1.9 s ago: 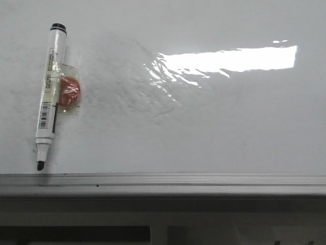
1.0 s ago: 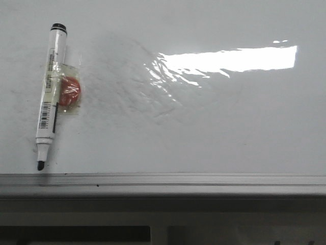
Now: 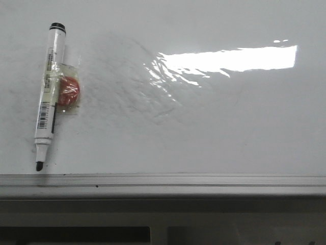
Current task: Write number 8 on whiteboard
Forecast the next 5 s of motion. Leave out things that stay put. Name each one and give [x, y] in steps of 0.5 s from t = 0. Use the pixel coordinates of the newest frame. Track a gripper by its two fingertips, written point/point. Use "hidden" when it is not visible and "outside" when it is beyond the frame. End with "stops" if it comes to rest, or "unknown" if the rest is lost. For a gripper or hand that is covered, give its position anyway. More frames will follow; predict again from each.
white marker with taped red magnet: [51, 93] [51, 93] [51, 93] [62, 91] [88, 84] [114, 77] [129, 79] [127, 86] [137, 58] [150, 24] [160, 3]
left gripper: outside outside outside [34, 106]/[26, 98] [62, 115]/[54, 101] [89, 124]/[81, 104] [107, 134]/[99, 110] [108, 139]/[100, 114] outside outside outside
right gripper: outside outside outside outside outside outside [203, 75]/[198, 57] [149, 74]/[143, 56] outside outside outside

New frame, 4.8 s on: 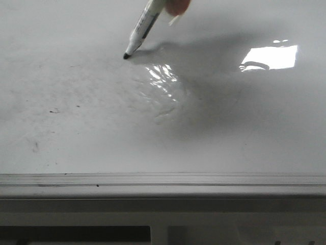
white marker with taped red magnet: [157, 3] [163, 2] [164, 1] [122, 19] [73, 46] [66, 54] [60, 62] [50, 91] stops
left gripper: outside outside outside outside [83, 99]/[65, 71] [74, 92]/[60, 76] [66, 86]/[55, 80] [58, 112]/[48, 107] [36, 81]/[28, 81] [6, 39]/[0, 47] outside
right gripper: outside outside outside outside [123, 6]/[94, 3] [132, 10]/[91, 7] [142, 15]/[88, 11] [147, 21]/[92, 18] outside outside outside

